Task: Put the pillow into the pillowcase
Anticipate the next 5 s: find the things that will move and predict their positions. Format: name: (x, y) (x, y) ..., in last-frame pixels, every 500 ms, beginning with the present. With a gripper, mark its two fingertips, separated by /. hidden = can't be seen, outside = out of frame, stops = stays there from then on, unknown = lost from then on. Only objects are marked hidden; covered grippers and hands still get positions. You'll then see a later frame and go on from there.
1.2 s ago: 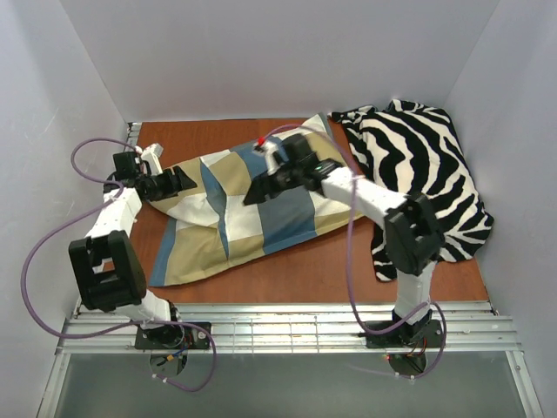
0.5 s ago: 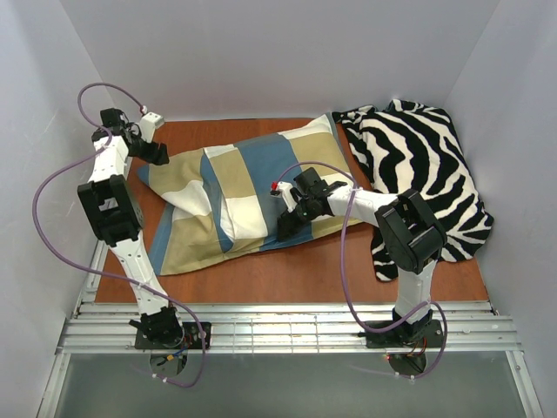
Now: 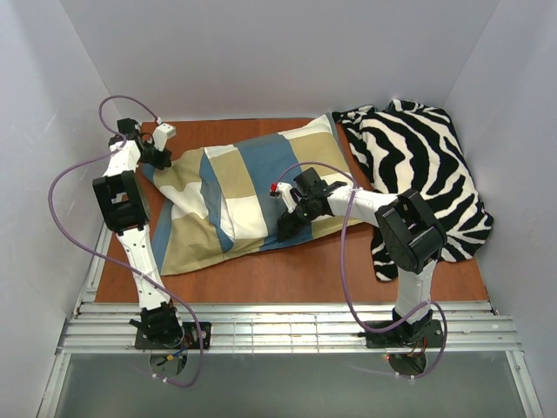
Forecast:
checkered blue, tan and white pillow: (247, 196) (246, 195) (244, 194) (244, 194) (244, 194) (243, 193) (242, 191) (248, 174) (248, 174) (248, 173) (244, 164)
robot's left gripper: (169, 164)/(169, 164) (172, 97)/(181, 101) (219, 189)/(230, 195) (205, 218)/(214, 221) (208, 209)/(214, 213) (211, 204)/(211, 204) (241, 191)/(241, 191) (220, 154)/(230, 155) (121, 172)/(147, 179) (135, 201)/(156, 211) (153, 202)/(153, 202)
robot's right gripper: (281, 241)/(289, 231) (275, 240)/(284, 231) (256, 218)/(264, 211) (251, 224)/(257, 219) (251, 226)/(257, 222) (249, 228)/(255, 223) (244, 234)/(249, 230) (265, 206)/(279, 193) (331, 237)/(347, 216) (330, 235)/(348, 216) (339, 201)/(339, 201)

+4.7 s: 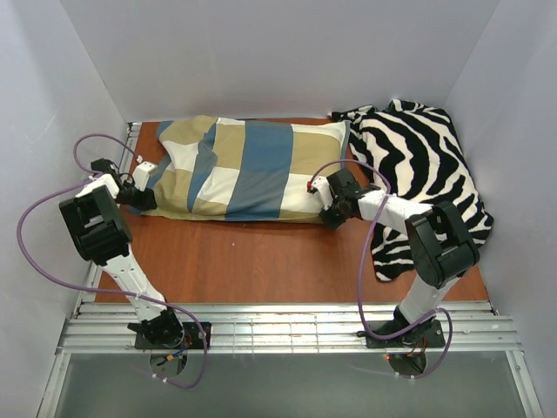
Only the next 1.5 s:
checkered blue, tan and white pillow: (248, 172) (241, 160) (233, 174) (237, 185)
robot's left gripper: (147, 204)/(153, 206) (128, 148)/(128, 148) (96, 135)/(96, 135) (131, 115)/(144, 116)
robot's right gripper: (333, 220)/(334, 219) (352, 159)/(352, 159) (396, 136)/(396, 136) (341, 116)/(355, 110)

